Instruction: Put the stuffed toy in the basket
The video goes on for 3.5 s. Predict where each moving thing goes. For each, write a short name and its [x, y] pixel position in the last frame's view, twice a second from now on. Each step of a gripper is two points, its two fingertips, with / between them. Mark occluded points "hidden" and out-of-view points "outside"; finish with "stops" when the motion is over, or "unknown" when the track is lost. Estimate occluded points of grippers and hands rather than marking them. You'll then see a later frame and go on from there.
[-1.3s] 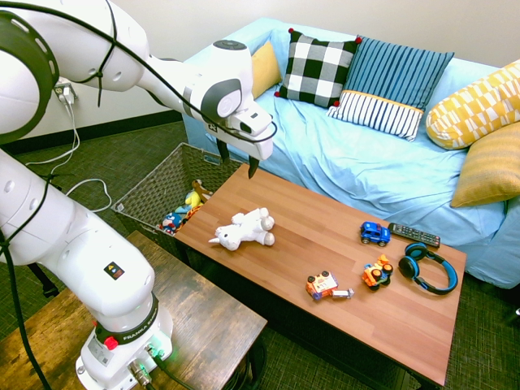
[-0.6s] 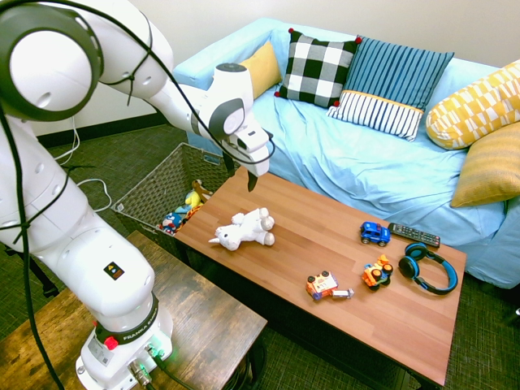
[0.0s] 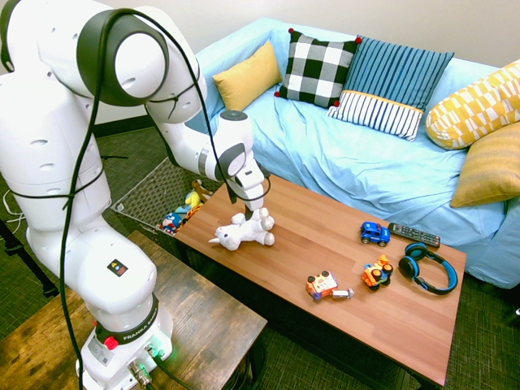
white stuffed unicorn: [245, 230] [245, 231] [245, 232] [240, 223] [223, 194] [206, 166] [184, 166] [179, 177]
gripper: [249, 218]/[236, 203] [246, 239]/[235, 224] [249, 248]/[240, 232] [246, 245]/[239, 234] [238, 218]/[234, 215] [209, 170]/[207, 168] [183, 170]/[180, 170] [180, 182]/[177, 182]

